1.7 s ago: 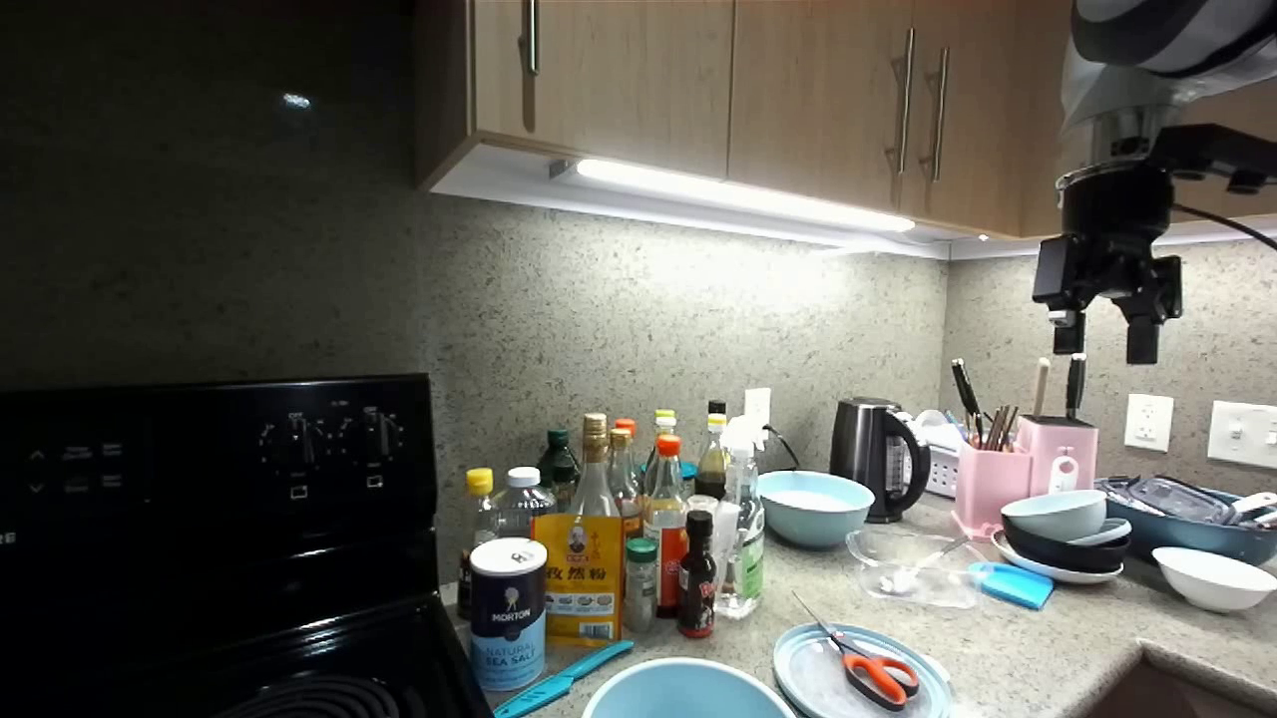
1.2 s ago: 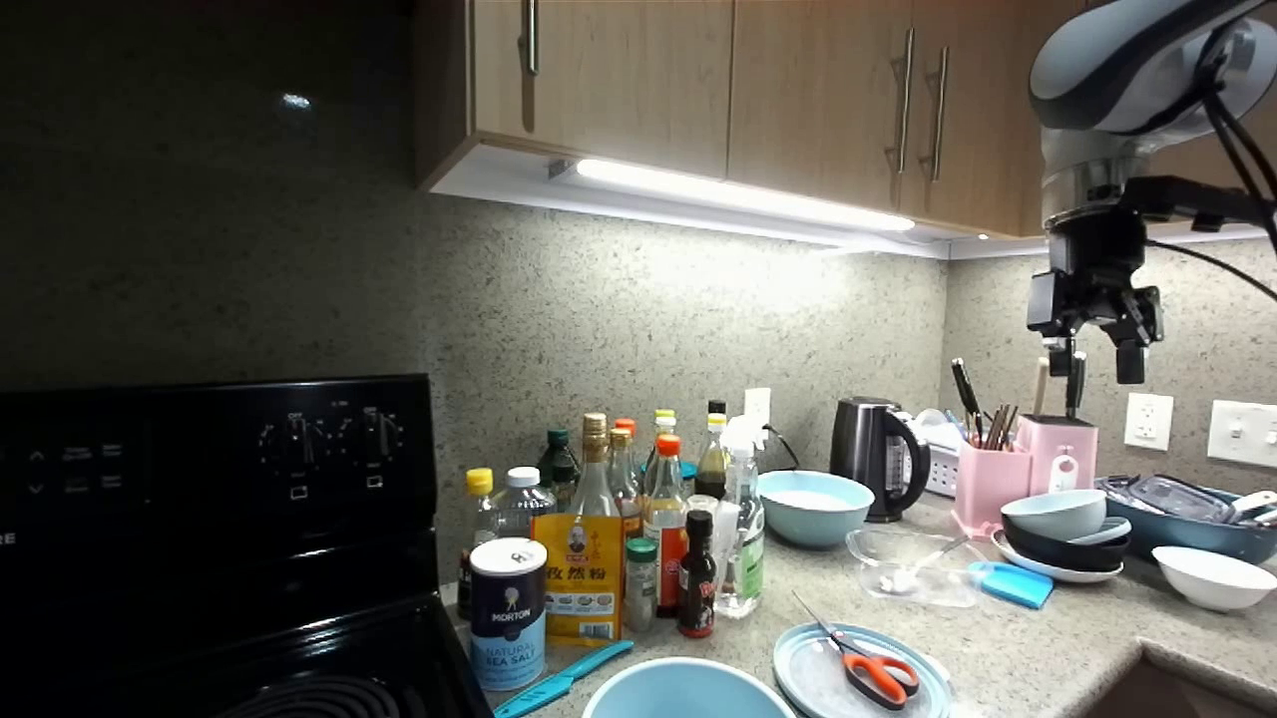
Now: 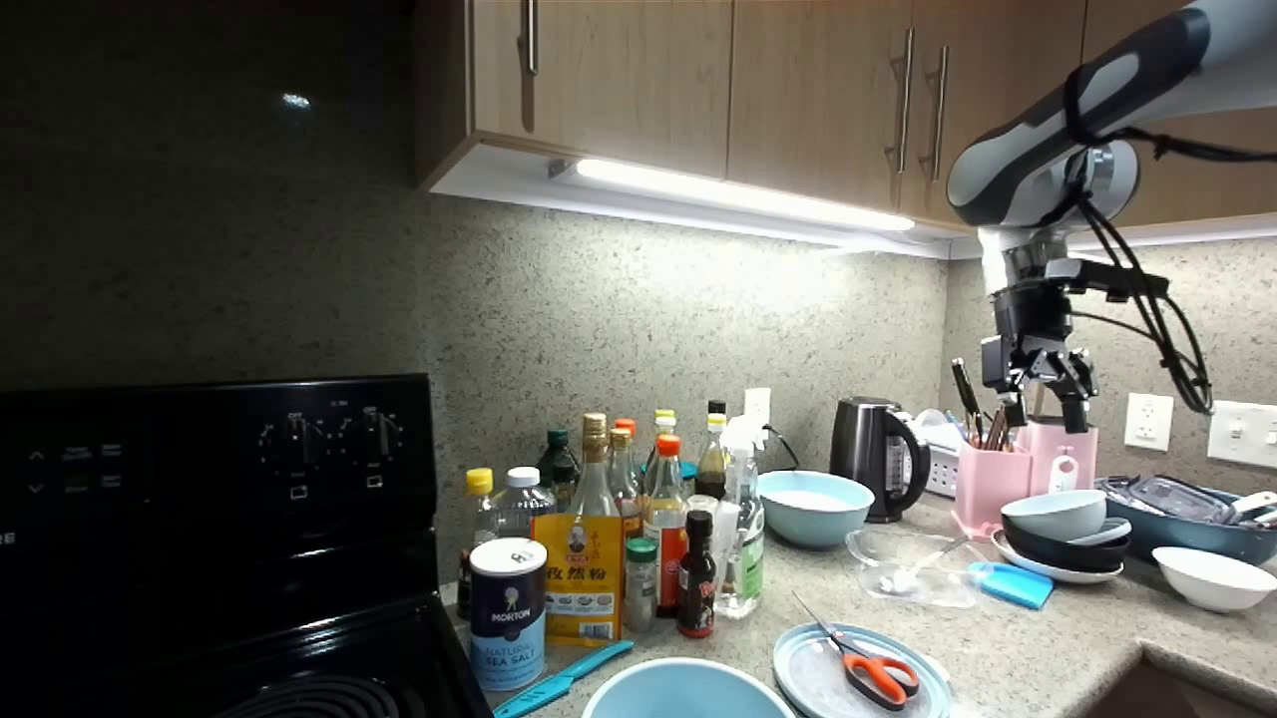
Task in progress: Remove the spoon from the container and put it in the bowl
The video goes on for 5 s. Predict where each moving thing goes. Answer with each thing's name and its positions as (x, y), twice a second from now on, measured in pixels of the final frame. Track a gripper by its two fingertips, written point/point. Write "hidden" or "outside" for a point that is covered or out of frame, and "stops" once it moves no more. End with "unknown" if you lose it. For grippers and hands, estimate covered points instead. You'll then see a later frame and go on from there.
gripper: (1077, 434)/(1020, 428) (1016, 484)/(965, 482) (1013, 507)/(961, 505) (1004, 530)/(954, 529) (1000, 566)/(950, 566) (980, 542)/(922, 535) (968, 535)/(905, 524) (931, 536)/(870, 517) (948, 537)/(887, 520) (977, 561)/(915, 544) (944, 561)/(891, 538)

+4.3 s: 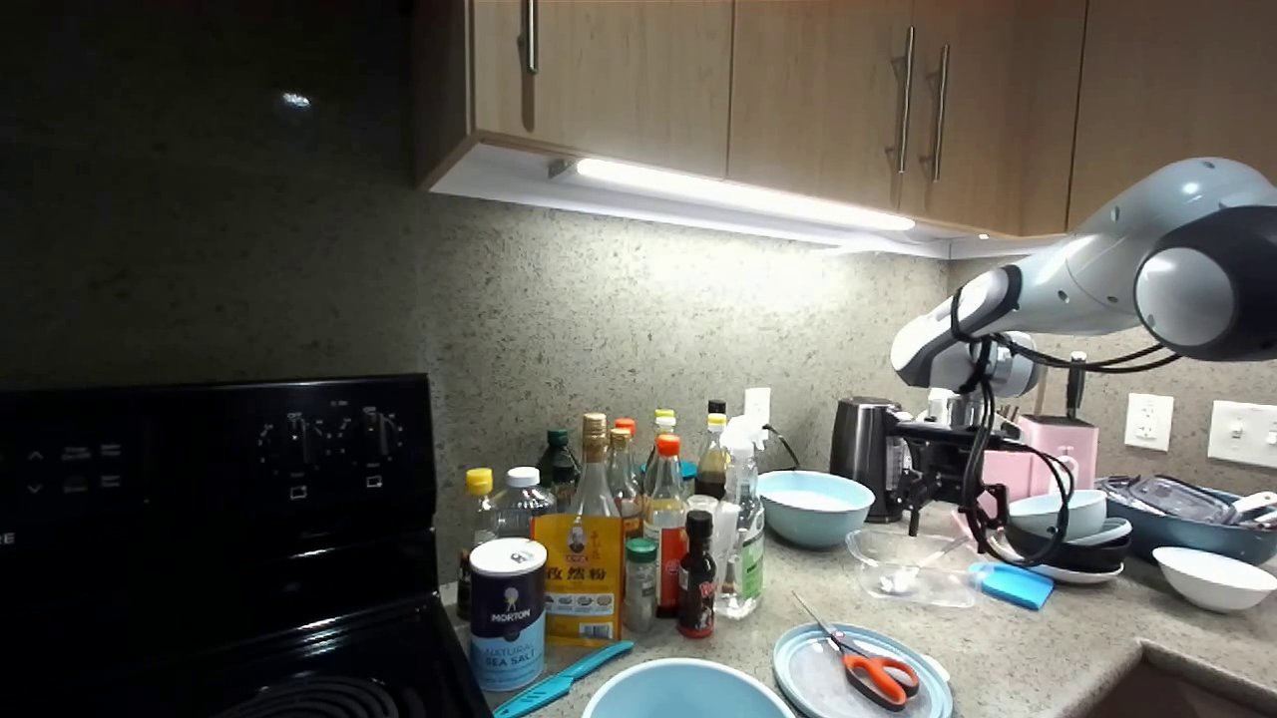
white plastic spoon: (922, 566) (922, 566) (922, 566) (919, 559) (915, 550) (911, 540) (893, 514) (871, 483) (854, 472) (845, 490) (838, 501)
gripper: (977, 552)/(914, 537) (950, 562)/(896, 539) (956, 566)/(904, 545) (965, 579)/(926, 562) (948, 579)/(934, 572) (929, 555)/(928, 554) (901, 497)/(899, 496) (873, 469)/(873, 468) (859, 460)/(858, 459) (856, 480)/(855, 479) (870, 500)/(869, 499)

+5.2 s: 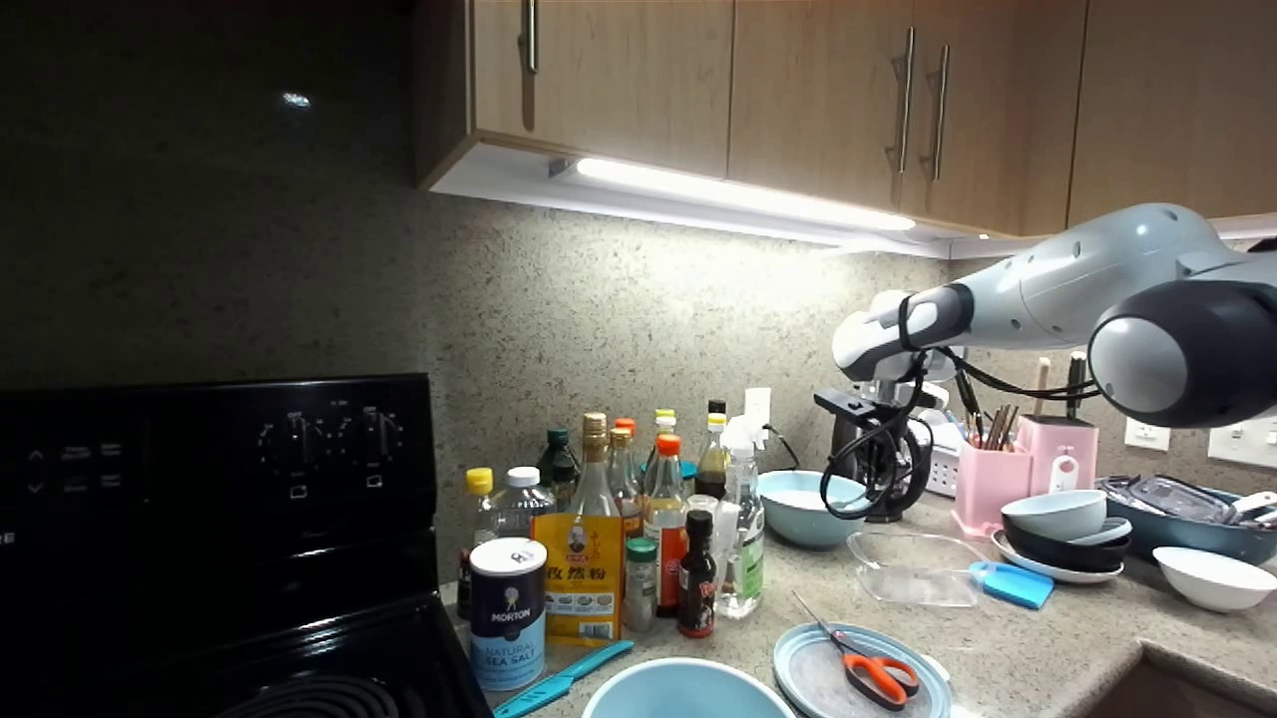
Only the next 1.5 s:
gripper: (874, 501)/(872, 499) (885, 498)/(868, 486) (893, 481)/(861, 461) (893, 480)/(861, 460)

